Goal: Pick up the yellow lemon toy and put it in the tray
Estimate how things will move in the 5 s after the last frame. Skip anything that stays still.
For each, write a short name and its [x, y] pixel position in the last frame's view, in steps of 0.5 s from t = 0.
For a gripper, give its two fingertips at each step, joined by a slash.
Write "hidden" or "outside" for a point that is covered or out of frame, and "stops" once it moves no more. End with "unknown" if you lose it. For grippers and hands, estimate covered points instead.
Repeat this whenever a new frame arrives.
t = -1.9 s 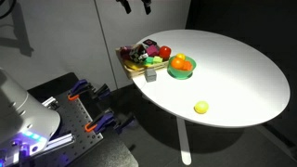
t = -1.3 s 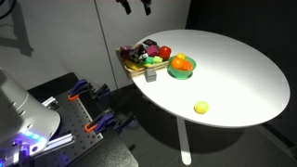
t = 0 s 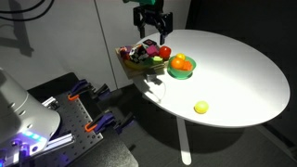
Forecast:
gripper: [161, 45]/[143, 38] [164, 61]/[147, 53] [169, 73]/[153, 64] [176, 82]/[162, 72] [179, 85]/[165, 75] [178, 85]/[165, 75] [181, 89]/[168, 78] [191, 98]/[179, 86] [198, 105]/[187, 93] [205, 111]/[195, 98] [205, 114]/[198, 105]

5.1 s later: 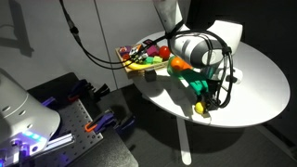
yellow lemon toy: [201, 108] [206, 99] [203, 85] [194, 75] [184, 70] [181, 69] [178, 64] [175, 59] [171, 54] [164, 49] [158, 50]
gripper: [205, 114]/[198, 105] [210, 106]/[203, 98] [206, 91]/[199, 83] [197, 81]/[189, 74] [188, 75]/[180, 69] [186, 74]/[178, 68] [186, 74]/[178, 68] [183, 69]/[175, 64] [175, 58]/[167, 54] [168, 51]/[160, 48] [162, 53]/[155, 50]

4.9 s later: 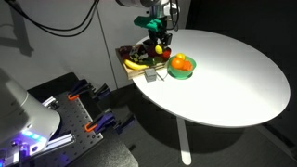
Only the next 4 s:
yellow lemon toy: [160, 49] [155, 53] [153, 54] [152, 53] [150, 56] stops
gripper: [164, 52]/[157, 49] [159, 56]/[152, 53] [159, 58]/[152, 54] [156, 56]/[149, 53] [156, 56]/[147, 52] [158, 55]/[147, 50] [158, 51]/[146, 47] [157, 46]/[144, 42] [150, 36]/[136, 31]

